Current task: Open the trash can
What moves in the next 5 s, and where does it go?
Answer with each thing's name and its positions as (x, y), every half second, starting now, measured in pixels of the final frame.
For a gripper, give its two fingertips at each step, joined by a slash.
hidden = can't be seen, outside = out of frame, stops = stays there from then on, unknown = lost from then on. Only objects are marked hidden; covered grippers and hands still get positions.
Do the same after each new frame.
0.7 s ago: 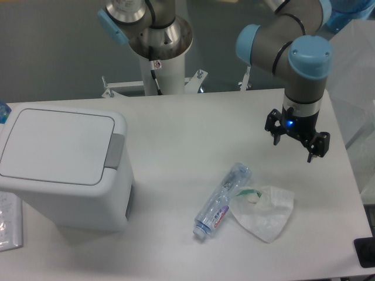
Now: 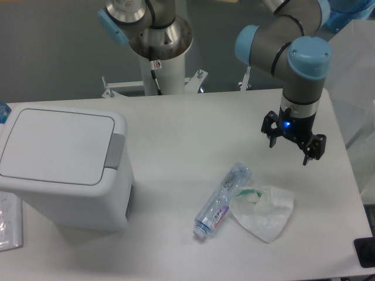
white trash can lid: (57, 146) (57, 146) (57, 146) (57, 146) (57, 146) (57, 146) (57, 146) (57, 146) (57, 146) (22, 124) (10, 121)
gripper: (305, 161)/(274, 145) (302, 165)/(267, 155) (291, 179)/(253, 172) (248, 191)/(210, 179) (210, 177)/(170, 163) (166, 167)/(126, 150) (156, 170)/(117, 152) (157, 171)/(118, 153) (157, 173)/(118, 155) stops

